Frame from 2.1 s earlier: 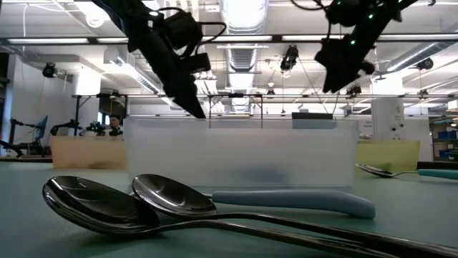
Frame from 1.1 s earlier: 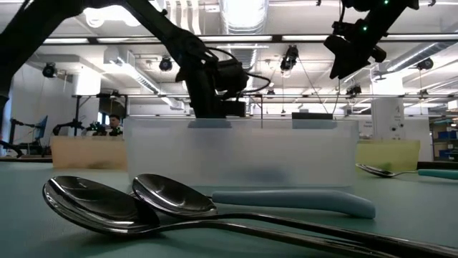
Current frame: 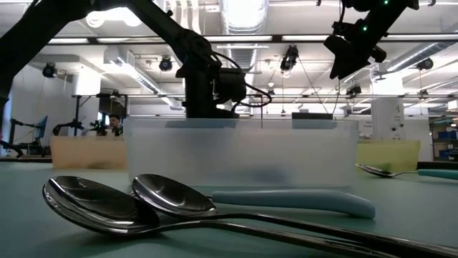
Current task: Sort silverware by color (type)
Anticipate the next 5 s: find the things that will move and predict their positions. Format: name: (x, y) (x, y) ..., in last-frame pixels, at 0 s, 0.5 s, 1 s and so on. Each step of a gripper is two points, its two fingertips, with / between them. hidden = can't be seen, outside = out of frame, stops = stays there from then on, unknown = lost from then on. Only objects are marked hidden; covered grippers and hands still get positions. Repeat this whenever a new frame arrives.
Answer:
teal-handled spoon: hidden hidden (280, 109) (286, 99) (293, 90) (294, 88) (292, 88) (306, 94) (328, 103) hidden hidden
robot's left gripper: (202, 176)/(198, 177) (223, 163)/(222, 164) (277, 114)/(278, 113) (301, 91)/(302, 90) (296, 89)/(297, 88) (299, 84)/(300, 82) (296, 89)/(297, 87) (296, 93)/(300, 86) (302, 90)/(307, 80) (290, 104)/(287, 92) (261, 143)/(260, 141)
robot's right gripper: (333, 79)/(339, 79) (333, 79)/(339, 79) (325, 73)/(332, 73) (315, 78)/(321, 83) (293, 75)/(296, 84) (282, 76)/(286, 85) (281, 83)/(282, 86) (291, 89)/(292, 90) (337, 115)/(338, 115) (347, 115)/(352, 113) (346, 113)/(351, 111)

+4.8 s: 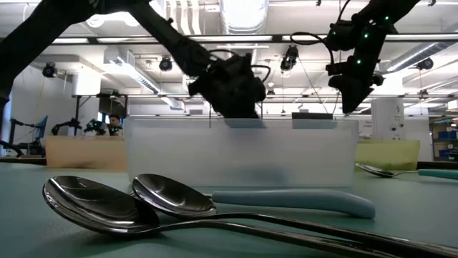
blue-handled spoon: hidden hidden hidden hidden hidden (242, 110) (230, 117) hidden hidden hidden hidden
robot's left gripper: (270, 140)/(269, 133) (269, 143)/(268, 143) (277, 168)/(277, 168) (273, 183)/(273, 183) (269, 160)/(270, 160) (253, 121)/(253, 121) (229, 121)/(229, 121) (234, 121)/(235, 122) (268, 117)/(265, 119) (272, 119)/(271, 120) (239, 91)/(238, 92)

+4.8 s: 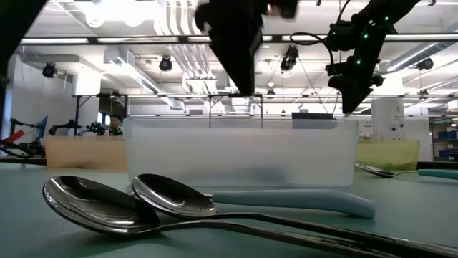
blue-handled spoon: (250, 200) (250, 200) (250, 200) (250, 200) (250, 200) (242, 162) (238, 72) (233, 158) hidden hidden hidden
all-metal spoon: (295, 217) (295, 217) (295, 217) (295, 217) (295, 217) (284, 216) (284, 216) (284, 216) (284, 216) (285, 214) (287, 208)
robot's left gripper: (250, 99)/(248, 100) (233, 82)/(228, 79) (246, 85)/(231, 79) (283, 156)/(287, 162) (280, 203)/(288, 215) (285, 144)/(287, 144) (262, 68)/(263, 68) (258, 86)/(266, 82) (233, 66)/(225, 54) (270, 153)/(271, 157) (288, 197)/(296, 209)

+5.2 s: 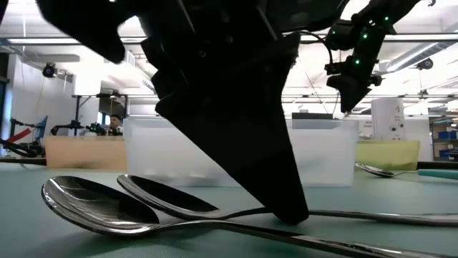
all-metal spoon: (288, 205) (294, 179) (298, 163) hidden hidden hidden hidden hidden hidden hidden hidden
robot's left gripper: (288, 204)/(293, 212) (290, 207)/(290, 207) (267, 96)/(267, 96) (155, 37)/(155, 37) (131, 96)/(131, 96) (133, 112)/(134, 112) (152, 102)/(154, 100) (170, 85)/(164, 80) (179, 121)/(160, 118) (200, 214)/(178, 238) outside

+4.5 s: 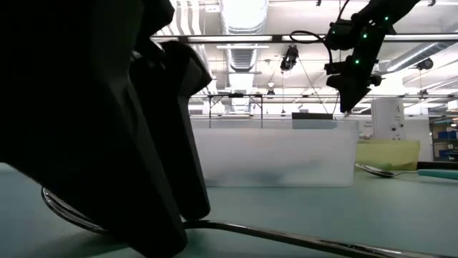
all-metal spoon: (236, 222) (235, 214) (186, 121) (138, 88) hidden hidden hidden hidden hidden hidden hidden
robot's left gripper: (200, 214)/(178, 238) outside (163, 122)/(163, 122) (132, 83)/(132, 83) (126, 117)/(127, 117) (151, 103)/(154, 101) (155, 90)/(160, 87) (152, 90)/(156, 85) (153, 86)/(157, 82) stops
robot's right gripper: (344, 112)/(348, 111) (344, 112)/(348, 111) (344, 112)/(348, 111) (343, 112)/(348, 110) (343, 112)/(348, 110) (343, 112)/(348, 110) (343, 112)/(348, 110) (343, 112)/(347, 110) (342, 111)/(348, 110) (349, 114)/(355, 113) (352, 110)/(358, 113)

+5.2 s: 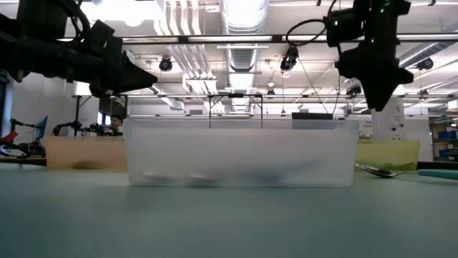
teal-handled spoon: (413, 172) (413, 172) (413, 172) (413, 172) (397, 136) (362, 120) hidden hidden hidden hidden hidden
robot's right gripper: (373, 108)/(379, 110) (408, 114)/(415, 116) (416, 151)/(425, 156) (438, 191)/(442, 190) (389, 140)/(390, 140) (351, 115)/(352, 114) (362, 119)/(365, 117) (393, 104)/(398, 105) outside outside outside

